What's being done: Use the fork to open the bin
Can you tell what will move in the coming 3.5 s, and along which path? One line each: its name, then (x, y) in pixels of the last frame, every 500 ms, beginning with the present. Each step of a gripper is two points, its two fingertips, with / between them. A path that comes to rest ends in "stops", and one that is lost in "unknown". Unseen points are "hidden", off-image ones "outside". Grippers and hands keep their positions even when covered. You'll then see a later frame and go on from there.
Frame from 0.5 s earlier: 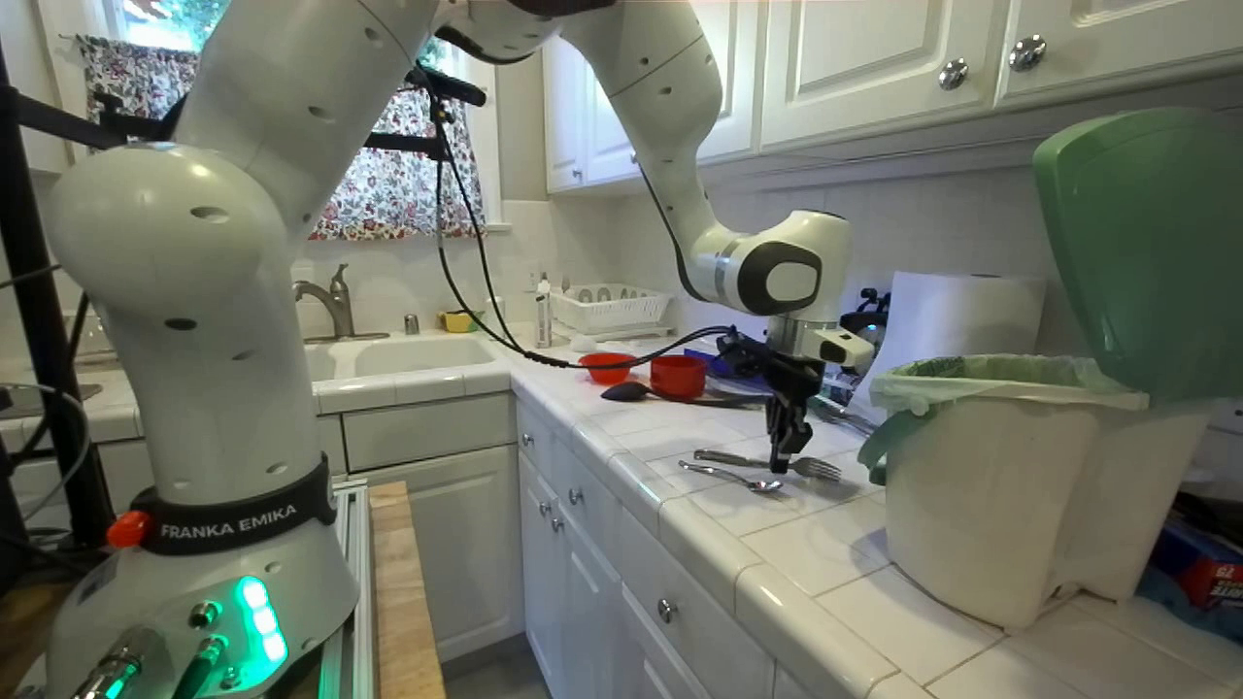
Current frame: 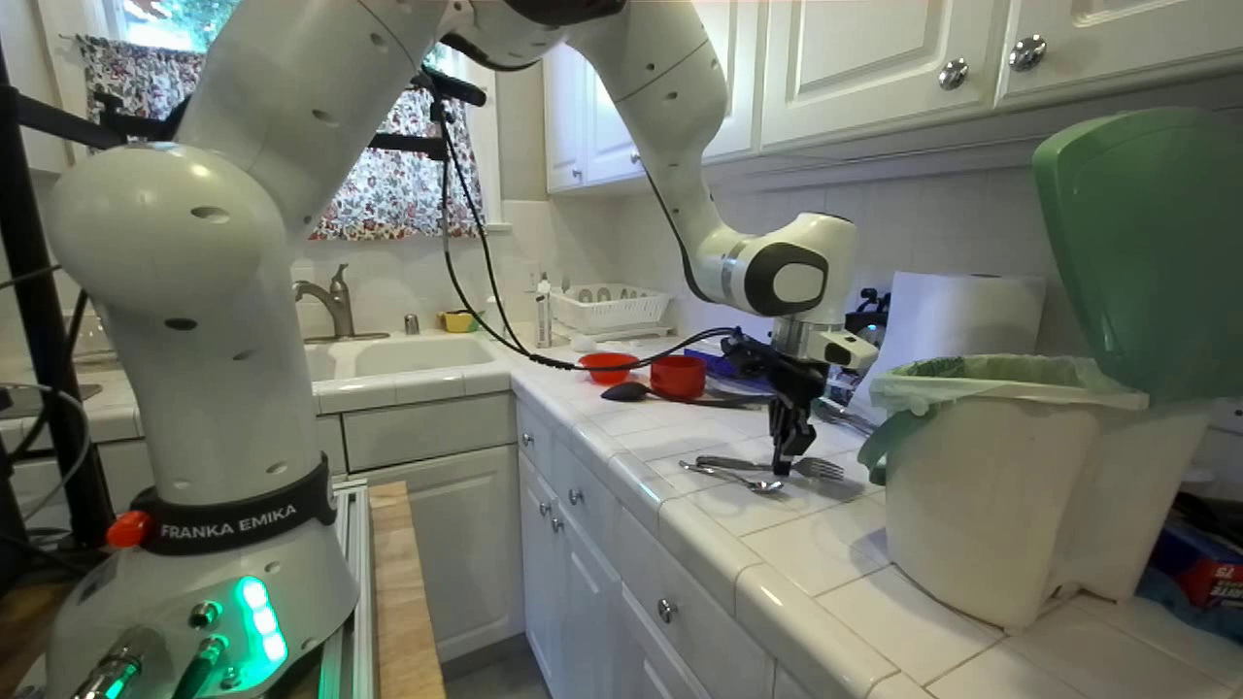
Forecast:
gripper: (780, 473)/(779, 472) (784, 483)/(775, 469) (783, 478)/(765, 453) (771, 460)/(748, 439) (769, 435)/(739, 423) (776, 403)/(743, 399) (778, 377)/(746, 375) (775, 363)/(744, 362)

